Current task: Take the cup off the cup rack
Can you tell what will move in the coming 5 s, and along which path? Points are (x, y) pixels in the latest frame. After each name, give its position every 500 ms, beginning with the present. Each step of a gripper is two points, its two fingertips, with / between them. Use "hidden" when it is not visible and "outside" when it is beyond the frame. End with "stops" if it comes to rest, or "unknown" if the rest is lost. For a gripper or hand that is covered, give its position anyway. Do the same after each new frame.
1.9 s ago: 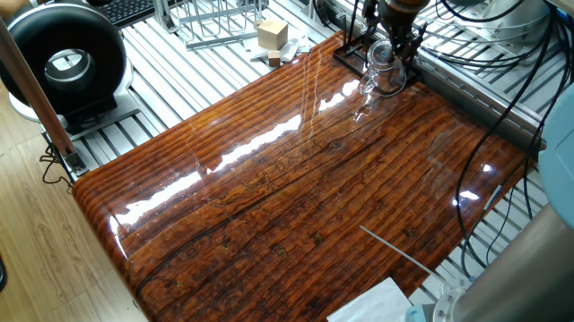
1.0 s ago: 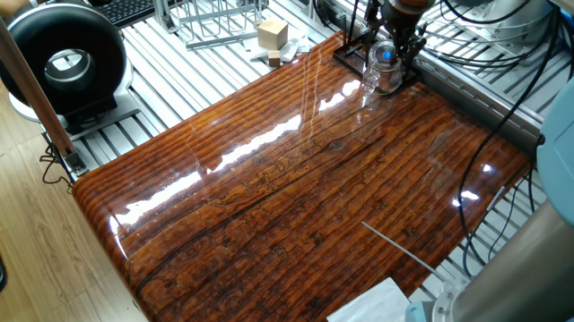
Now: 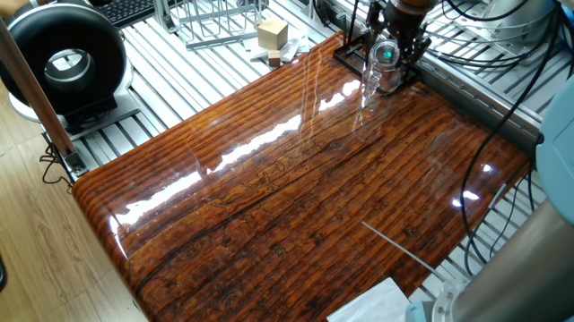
gripper: (395, 67)/(373, 45) (395, 66)/(373, 45) (392, 62)/(370, 43) (391, 60)/(371, 42) (390, 55)/(371, 38) (391, 49)/(369, 31) (385, 55)/(363, 35) (385, 61)/(360, 39) (392, 72)/(368, 51) (397, 75)/(374, 57) (400, 75)/(374, 54)

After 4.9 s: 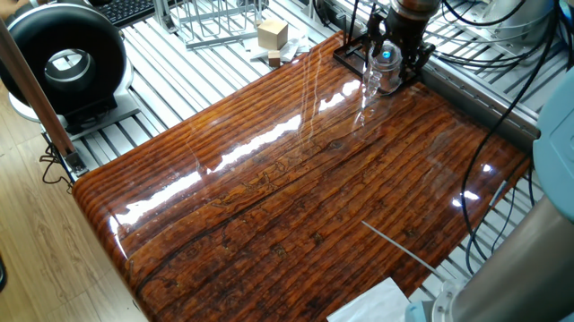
gripper: (399, 76)/(375, 56) (399, 71)/(373, 50) (398, 65)/(379, 49) (396, 57)/(377, 40) (388, 53)/(370, 35) (383, 55)/(368, 38) (381, 59)/(367, 40) (383, 66)/(362, 37) (382, 66)/(363, 41) (380, 60)/(361, 36) (366, 55)/(349, 29)

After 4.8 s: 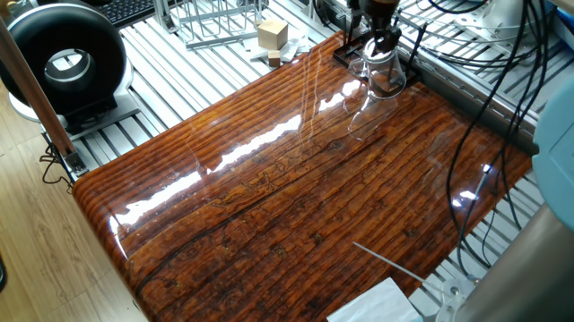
gripper: (373, 56)/(355, 31) (360, 56)/(346, 30) (357, 59)/(346, 33) (356, 60)/(348, 34) (356, 62)/(350, 37) (356, 64)/(351, 40) (355, 62)/(350, 39) (355, 62)/(350, 40) (357, 61)/(352, 40) (357, 59)/(353, 40) (359, 63)/(355, 45)

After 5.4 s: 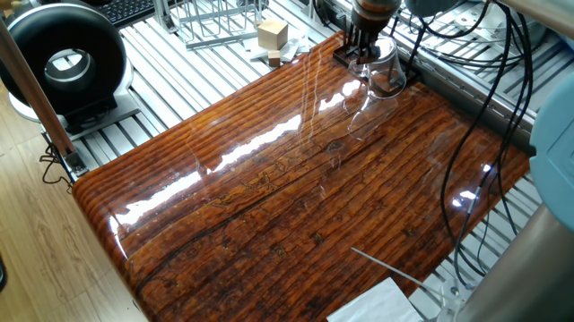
gripper: (360, 64)/(356, 47) (364, 67)/(360, 51) (367, 65)/(363, 48) (369, 59)/(365, 42) (371, 54)/(367, 36) (370, 53)/(366, 35) (366, 52)/(362, 35) (360, 51)/(356, 35) (364, 49)/(359, 34) (369, 55)/(364, 40) (373, 58)/(369, 44)

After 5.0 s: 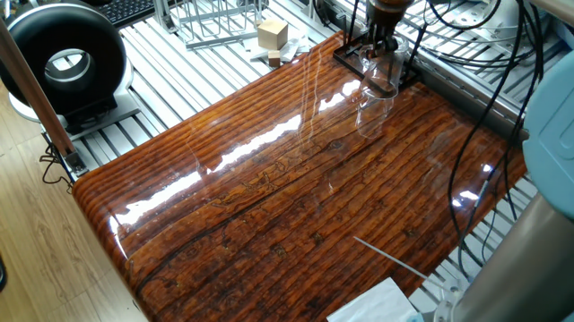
gripper: (374, 58)/(369, 44) (374, 56)/(367, 36) (366, 59)/(361, 43) (367, 54)/(363, 43) (365, 48)/(361, 36) (365, 46)/(361, 35) (368, 52)/(365, 42) (370, 54)/(368, 46) (373, 57)/(371, 50) (374, 62)/(373, 55) (376, 64)/(375, 58)

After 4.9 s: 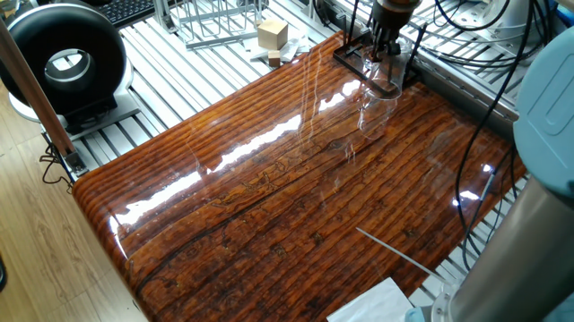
gripper: (375, 63)/(374, 57) (379, 66)/(378, 61) (380, 71)/(379, 67) (382, 74)/(382, 72) (382, 74)/(380, 69) (386, 68)/(385, 64) (387, 67)/(385, 63) (388, 68)/(387, 64) (394, 67)/(393, 63) (401, 68)/(399, 62) (411, 64)/(409, 56)

